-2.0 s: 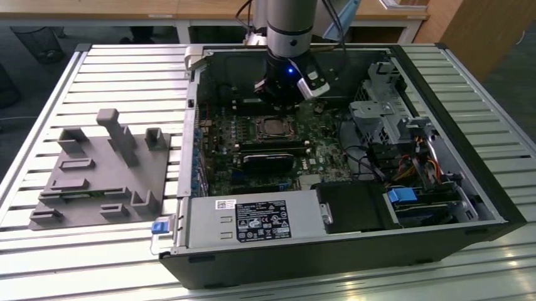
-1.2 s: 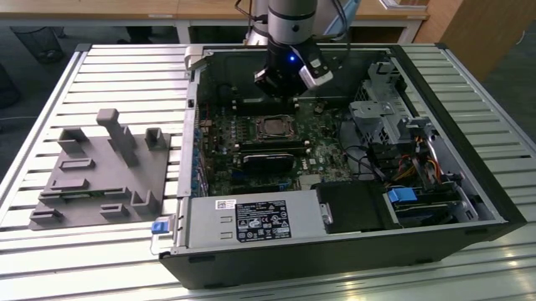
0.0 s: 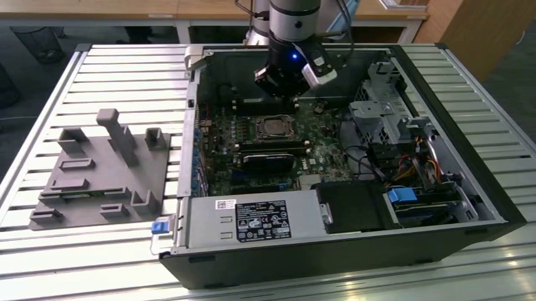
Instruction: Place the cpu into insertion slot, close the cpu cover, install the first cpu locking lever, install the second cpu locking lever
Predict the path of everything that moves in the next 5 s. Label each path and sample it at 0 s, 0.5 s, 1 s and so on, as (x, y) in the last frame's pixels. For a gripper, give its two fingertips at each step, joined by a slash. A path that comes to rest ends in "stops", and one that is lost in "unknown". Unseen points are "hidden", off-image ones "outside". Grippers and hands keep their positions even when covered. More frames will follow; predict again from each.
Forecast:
gripper: (284, 112)/(283, 112) (284, 116)/(284, 116) (285, 119)/(285, 119) (285, 121)/(284, 121) (285, 124)/(284, 124) (285, 126)/(285, 126) (285, 127)/(285, 127) (284, 126)/(284, 126) (284, 129)/(284, 129) stops

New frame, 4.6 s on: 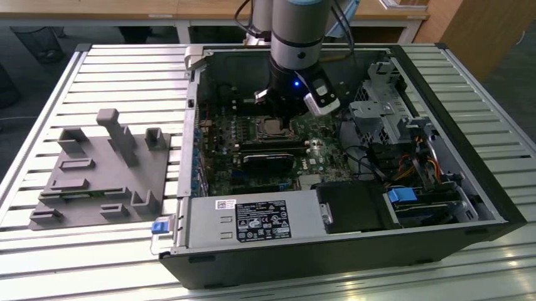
metal cpu locking lever: (286, 132) (285, 133) (284, 133) (283, 134) (281, 135) (280, 135) (279, 135) (277, 136) stops
gripper: (284, 130)/(284, 130) (283, 132)/(283, 132) (280, 133)/(280, 133) (279, 135)/(279, 135) (278, 136)/(277, 136) (276, 138)/(276, 138) (273, 139)/(272, 139) (270, 140)/(270, 140) (268, 143)/(268, 143) stops

